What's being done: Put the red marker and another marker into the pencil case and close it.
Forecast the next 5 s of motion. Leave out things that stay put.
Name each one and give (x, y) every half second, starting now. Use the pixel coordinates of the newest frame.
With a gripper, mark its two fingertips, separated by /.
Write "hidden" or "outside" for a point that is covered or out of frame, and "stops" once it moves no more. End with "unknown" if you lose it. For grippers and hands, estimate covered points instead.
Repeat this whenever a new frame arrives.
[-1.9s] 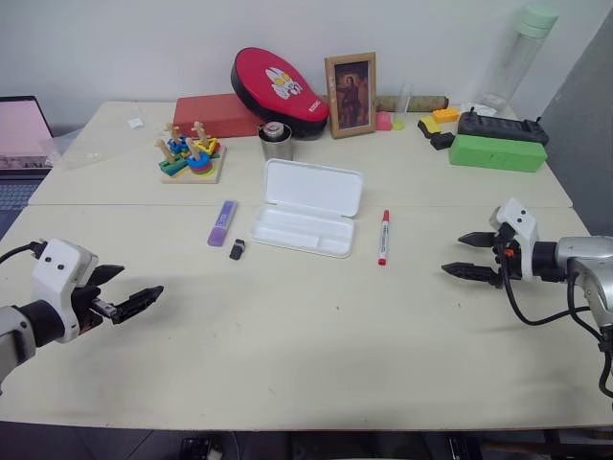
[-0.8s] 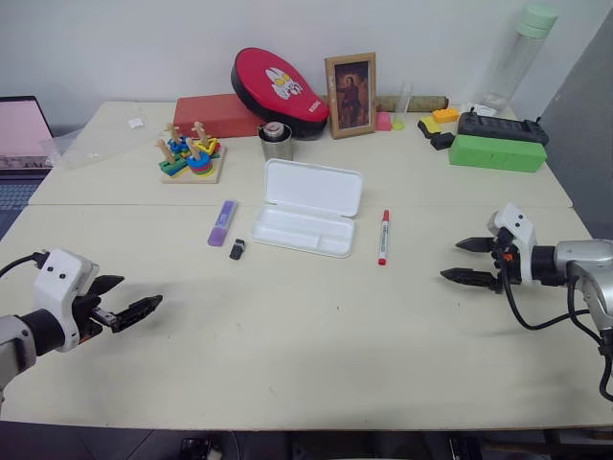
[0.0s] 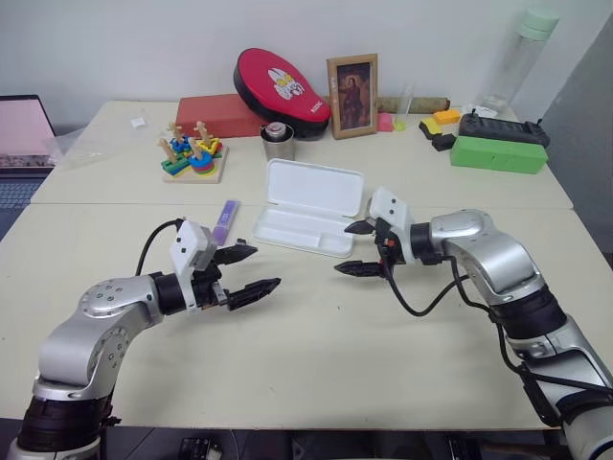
white plastic pencil case: (307, 208) (307, 208) (307, 208) (315, 218) (315, 254) (311, 270) (311, 271) (312, 271) (313, 271) (313, 267) (312, 263)
left gripper: (258, 249)/(281, 280) (276, 241)/(300, 273) (275, 238)/(301, 269) (264, 236)/(290, 267) (250, 265)/(274, 297) (247, 268)/(271, 301) (257, 263)/(281, 297) (273, 260)/(295, 295) (285, 254)/(306, 289) stops
right gripper: (344, 230)/(334, 267) (332, 238)/(321, 271) (326, 248)/(320, 264) (336, 260)/(333, 270) (347, 297)/(347, 305) (347, 312)/(347, 320) (350, 296)/(348, 312) (359, 268)/(354, 296) (379, 239)/(366, 274) (383, 227)/(365, 257) (386, 215)/(364, 240)

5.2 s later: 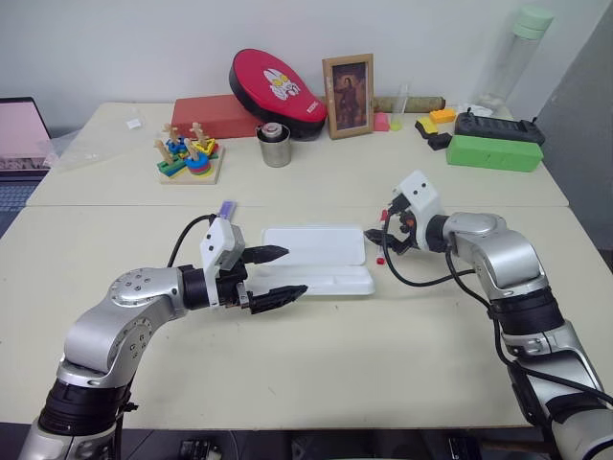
red and white marker: (384, 238) (387, 238) (396, 241) (398, 233) (367, 244) (324, 267) (323, 275) (327, 282) (330, 287) stops
left gripper: (289, 251)/(308, 287) (293, 250)/(312, 288) (296, 250)/(315, 288) (292, 241)/(313, 279) (265, 251)/(290, 287) (232, 270)/(263, 304) (233, 268)/(265, 301) (236, 262)/(267, 297) (238, 259)/(268, 294) (208, 234)/(245, 259) (178, 205)/(221, 212)
right gripper: (388, 211)/(364, 233) (395, 224)/(377, 241) (399, 241)/(387, 250) (403, 232)/(394, 239) (371, 242)/(365, 250) (327, 262)/(325, 272) (325, 269)/(324, 280) (329, 273)/(329, 286) (328, 268)/(327, 296) (325, 235)/(320, 281) (323, 188)/(311, 232)

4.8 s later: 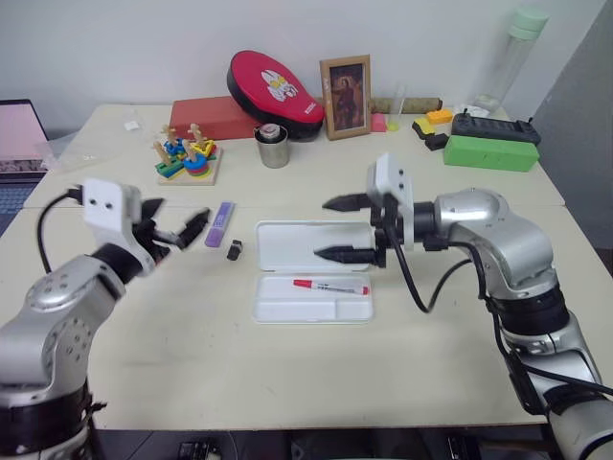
white plastic pencil case: (312, 272) (312, 272) (312, 272) (312, 272) (312, 272) (312, 272) (312, 272) (316, 271) (319, 269) (321, 265) (322, 264)
purple highlighter: (221, 223) (218, 224) (214, 225) (207, 214) (200, 182) (254, 245) (297, 300) (293, 306) (295, 303) (295, 298) (295, 297)
left gripper: (164, 200)/(210, 210) (199, 213)/(238, 215) (204, 219)/(236, 221) (200, 211)/(220, 212) (194, 184)/(212, 186) (254, 240)/(265, 254) (303, 290)/(306, 312) (300, 297)/(303, 318) (304, 293)/(306, 315) (307, 288)/(309, 317) (319, 251)/(332, 293)
right gripper: (322, 206)/(314, 253) (326, 161)/(306, 200) (329, 157)/(308, 198) (330, 161)/(311, 203) (335, 174)/(318, 218) (357, 205)/(344, 251) (377, 228)/(366, 278) (379, 233)/(367, 282) (378, 235)/(367, 283) stops

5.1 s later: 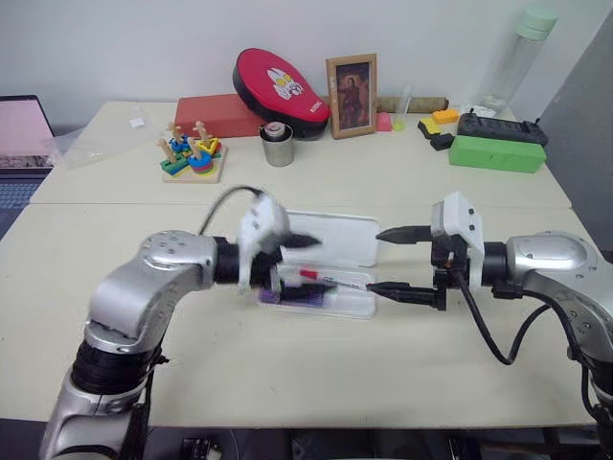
small black eraser: hidden (241, 247) (241, 247) (241, 247) (241, 247) (275, 129) (316, 199) (358, 268) (363, 291) (359, 298) (353, 305)
left gripper: (322, 241)/(338, 287) (205, 219)/(242, 223) (216, 242)/(251, 246) (229, 242)/(250, 246) (238, 243)/(248, 246) (270, 126)/(281, 132) (314, 194)/(321, 202) (357, 262)/(362, 273) (364, 285)/(368, 297) (365, 286)/(367, 308) (339, 263)/(347, 294)
right gripper: (374, 237)/(365, 286) (361, 188)/(349, 239) (351, 184)/(340, 236) (354, 186)/(342, 237) (355, 185)/(343, 237) (383, 170)/(370, 219) (404, 195)/(390, 244) (425, 221)/(410, 268) (425, 228)/(409, 275) (422, 227)/(406, 274) (405, 213)/(389, 252)

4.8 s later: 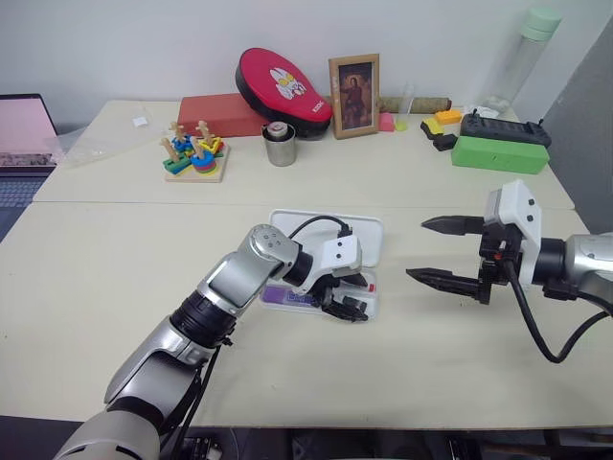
white plastic pencil case: (322, 264) (319, 264) (318, 265) (315, 266) (314, 266) (314, 266) (314, 269) (312, 279) (310, 290) stops
left gripper: (369, 285)/(368, 318) (295, 231)/(316, 258) (243, 204)/(279, 226) (243, 205)/(278, 230) (244, 206)/(279, 233) (248, 207)/(283, 235) (250, 210)/(285, 238) (247, 225)/(280, 254) (244, 240)/(275, 270) (235, 255)/(264, 287) (226, 262)/(255, 295)
right gripper: (420, 224)/(405, 271) (381, 195)/(366, 224) (353, 188)/(343, 200) (337, 204)/(331, 211) (340, 213)/(338, 216) (353, 212)/(351, 216) (338, 214)/(336, 218) (335, 237)/(333, 242) (331, 260)/(330, 265) (326, 278)/(325, 283) (322, 287)/(321, 292)

